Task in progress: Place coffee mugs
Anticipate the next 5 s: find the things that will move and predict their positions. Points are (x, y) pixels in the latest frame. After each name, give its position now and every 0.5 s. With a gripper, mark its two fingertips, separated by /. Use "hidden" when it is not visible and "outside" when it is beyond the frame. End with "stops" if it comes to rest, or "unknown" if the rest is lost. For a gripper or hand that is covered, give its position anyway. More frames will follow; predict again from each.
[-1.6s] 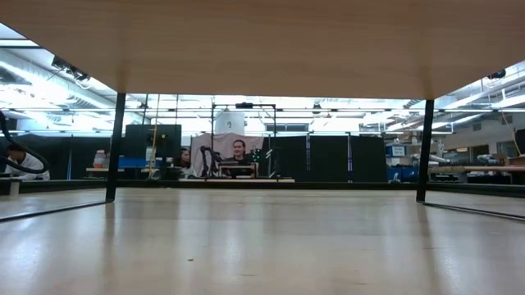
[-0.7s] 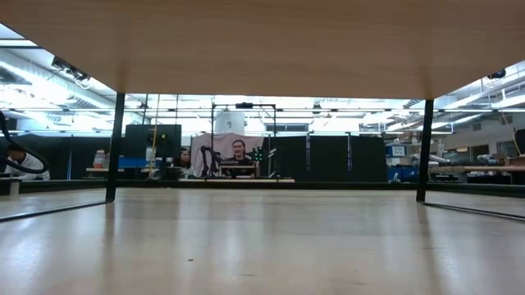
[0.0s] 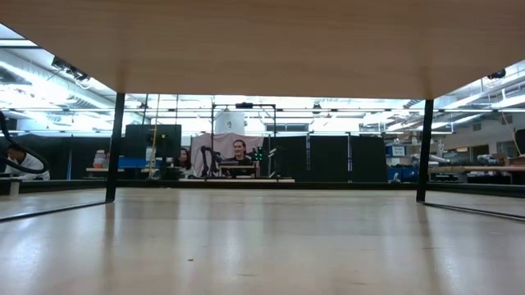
pink cloth: hidden hidden (241, 153) (246, 157) (246, 160) (247, 163) stops
left gripper: (223, 163)/(221, 164) (231, 156)/(229, 158) (238, 152)/(236, 153) (240, 157)/(238, 158) (240, 159)/(238, 161) (239, 159)/(237, 161) (237, 158)/(235, 159) (235, 156)/(233, 157) stops
right gripper: (249, 160)/(251, 161) (250, 152)/(251, 154) (251, 146)/(252, 148) (250, 146)/(252, 148) (250, 146)/(252, 149) (250, 147)/(252, 149) (249, 149)/(251, 151) (246, 152)/(249, 154) (246, 154)/(248, 156) (246, 156)/(248, 157) (248, 159)/(251, 161)

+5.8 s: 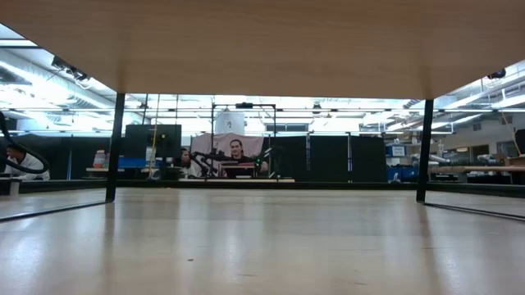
right gripper: (253, 167)/(256, 168) (254, 170)/(257, 171) (254, 171)/(257, 172) (253, 168)/(256, 169) (250, 161)/(253, 161) (248, 156)/(252, 157) (250, 157)/(253, 157) (250, 155)/(253, 156) (249, 151)/(253, 152) (247, 149)/(250, 151) (246, 152)/(249, 155)

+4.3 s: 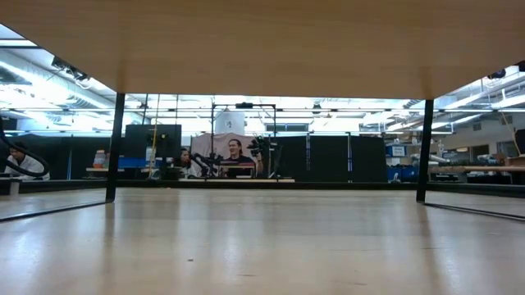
left gripper: (226, 162)/(223, 164) (226, 162)/(223, 163) (226, 161)/(224, 163) (226, 162)/(223, 164) (224, 166)/(221, 167) (223, 170)/(220, 171) (222, 174)/(219, 175) (222, 174)/(218, 175) (229, 161)/(225, 163) (238, 154)/(235, 156) (240, 157)/(237, 158)
right gripper: (248, 147)/(251, 150) (247, 151)/(249, 153) (249, 157)/(251, 158) (249, 158)/(251, 160) (249, 158)/(251, 160) (249, 158)/(251, 160) (249, 158)/(251, 160) (249, 158)/(251, 160) (247, 154)/(250, 156) (249, 147)/(250, 150) (249, 147)/(250, 150)

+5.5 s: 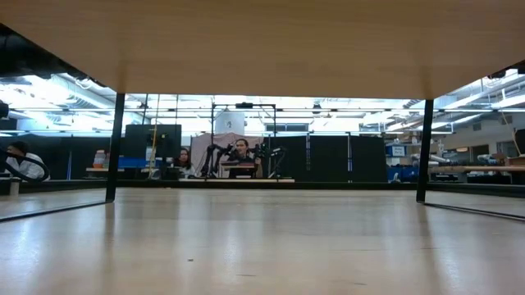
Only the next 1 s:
right gripper: (249, 150)/(250, 152) (249, 156)/(251, 158) (249, 161)/(252, 163)

